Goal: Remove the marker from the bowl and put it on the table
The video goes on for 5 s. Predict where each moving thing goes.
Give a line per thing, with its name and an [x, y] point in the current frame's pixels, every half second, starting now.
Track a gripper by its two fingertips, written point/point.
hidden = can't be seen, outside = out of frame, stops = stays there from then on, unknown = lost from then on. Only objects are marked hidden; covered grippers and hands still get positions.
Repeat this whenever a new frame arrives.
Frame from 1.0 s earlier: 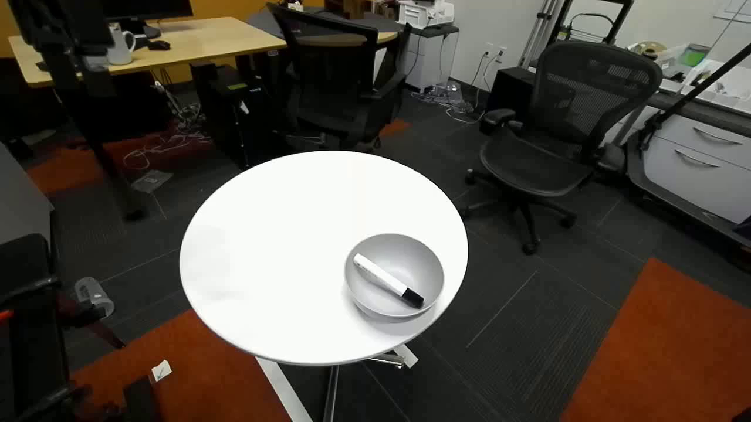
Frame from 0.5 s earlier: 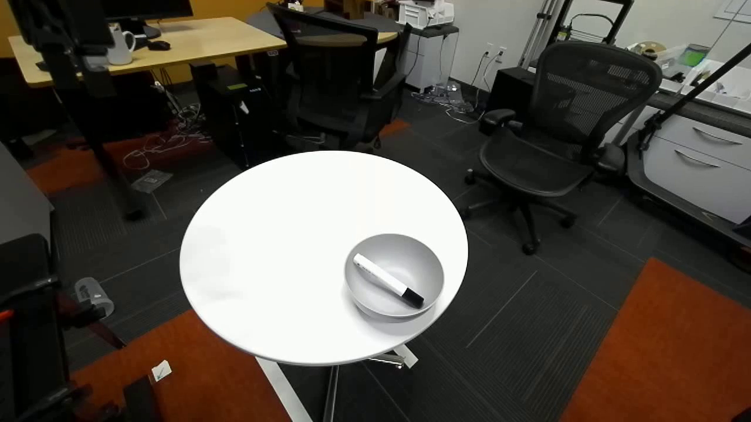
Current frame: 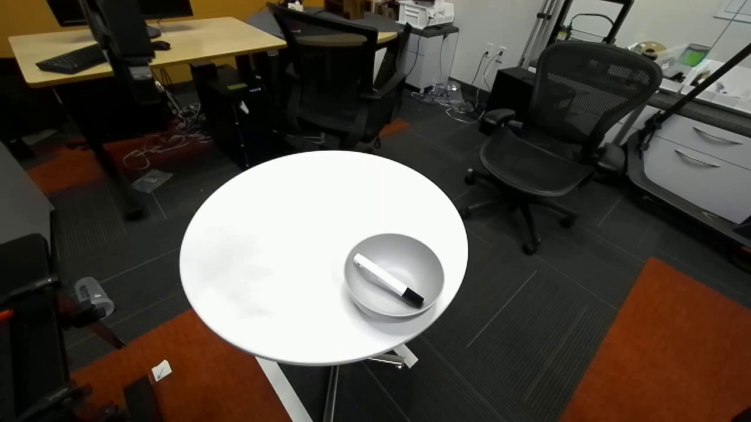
gripper: [152, 99]/[130, 83] [236, 131]/[229, 98] [302, 168]/[311, 130] [336, 212]/[361, 176] [348, 239]/[387, 210] [350, 237]/[390, 209] [351, 250]/[391, 223] [359, 268]/[400, 246] [371, 289]/[411, 267] [377, 295]/[411, 274] [391, 294]/[403, 286]

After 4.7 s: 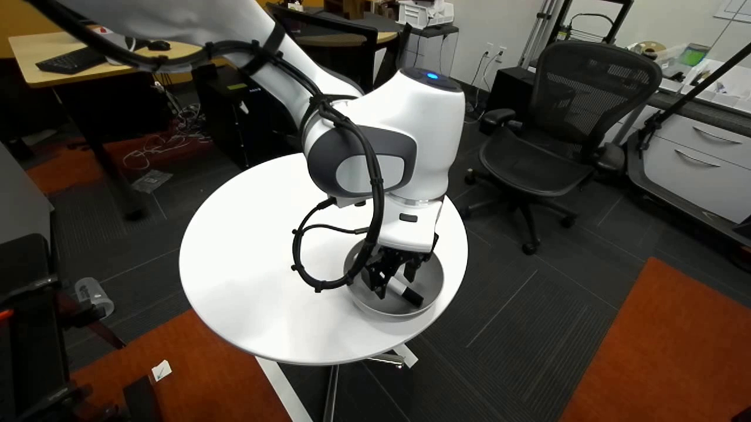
white marker with black cap: [388, 280] [396, 279] [402, 275] [402, 253] [356, 216] [310, 197] [286, 197] [277, 206] [280, 210] [282, 222] [279, 240]
gripper: [381, 295]/[408, 279] [394, 293]/[402, 288] [404, 287]/[413, 281] [404, 265]/[414, 258] [358, 224]/[366, 217] [313, 204]/[319, 197] [295, 201]/[299, 195] [284, 213]/[287, 207] [289, 215]/[292, 209] [292, 221]/[299, 208] [290, 225]/[303, 198]

